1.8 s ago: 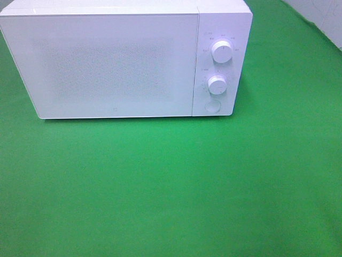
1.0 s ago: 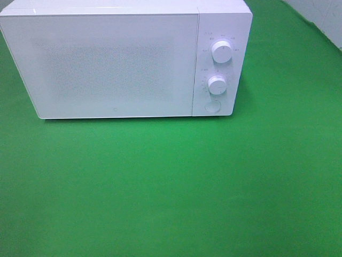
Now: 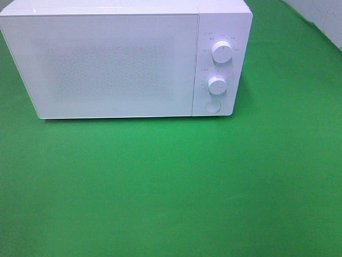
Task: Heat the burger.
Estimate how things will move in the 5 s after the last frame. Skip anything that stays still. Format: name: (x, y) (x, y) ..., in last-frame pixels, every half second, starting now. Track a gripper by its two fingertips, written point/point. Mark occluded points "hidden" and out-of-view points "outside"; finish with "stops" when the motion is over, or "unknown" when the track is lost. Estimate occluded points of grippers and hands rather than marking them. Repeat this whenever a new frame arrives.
right gripper: outside outside (337, 83)/(340, 71) (322, 81)/(323, 68) (291, 103)/(294, 85) (263, 115)/(270, 97) (240, 111)/(251, 97) (228, 107)/(238, 96) (230, 117)/(234, 111) (219, 124)/(222, 120) (214, 116)/(216, 113)

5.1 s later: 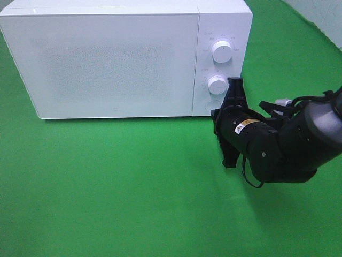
white microwave door: (108, 67) (108, 67) (108, 67) (108, 67) (108, 69) (91, 93) (63, 114) (47, 121) stops
right gripper: (213, 114)/(215, 111) (212, 108)/(214, 106) (209, 107)/(211, 104) (211, 107)/(213, 104) (210, 106)/(212, 103) (210, 105)/(212, 103) (211, 105)/(213, 103) (210, 110)/(210, 101) (207, 123)/(201, 98) (223, 127)/(207, 104) (228, 124)/(240, 112)

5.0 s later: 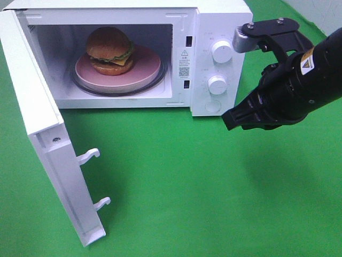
pink plate: (118, 68) (118, 68) (118, 68) (118, 68) (118, 68) (118, 68) (118, 68) (118, 68) (126, 68) (128, 70) (126, 76)
burger: (110, 51) (110, 51) (110, 51) (110, 51) (110, 51) (110, 51) (110, 51) (110, 51) (119, 50) (124, 52) (125, 56)
right gripper: (228, 124)/(240, 112) (231, 125)/(240, 110) (221, 128)/(231, 102) (184, 115)/(190, 87) (155, 109)/(156, 81) (142, 104)/(143, 78) (138, 100)/(138, 77) (128, 96)/(130, 78) (130, 91)/(131, 82) (133, 93)/(134, 87) (138, 98)/(139, 92)

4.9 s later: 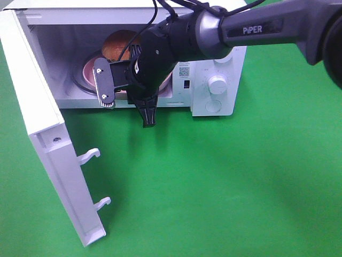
pink plate: (127, 74) (125, 82) (129, 92) (158, 105) (186, 107) (233, 102) (288, 114) (329, 126) hidden hidden hidden
burger: (126, 55) (123, 61) (126, 68) (153, 78) (184, 78) (233, 74) (293, 85) (339, 100) hidden hidden hidden
right gripper: (136, 97)/(137, 91) (145, 104)/(145, 98) (159, 112)/(160, 106) (195, 125)/(196, 118) (231, 127)/(232, 120) (280, 123)/(280, 115) (324, 132)/(324, 125) outside outside (334, 185)/(337, 177) (328, 187)/(332, 180)

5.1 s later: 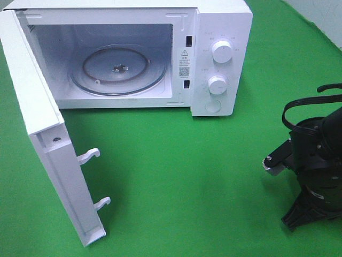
right gripper: (327, 187)/(331, 180) (325, 184)/(332, 174) (305, 174)/(315, 152) (311, 161)/(334, 139) outside outside outside outside outside outside outside

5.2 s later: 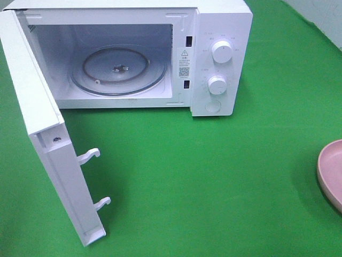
white microwave door: (46, 121) (46, 121) (46, 121) (46, 121) (46, 121) (74, 108) (94, 89) (108, 69) stops
left gripper: outside outside outside outside (14, 89)/(14, 126) (43, 90)/(40, 124) (83, 85)/(84, 114) (125, 77)/(132, 101) (153, 69)/(162, 91) (162, 66)/(171, 88) (143, 77)/(153, 94)

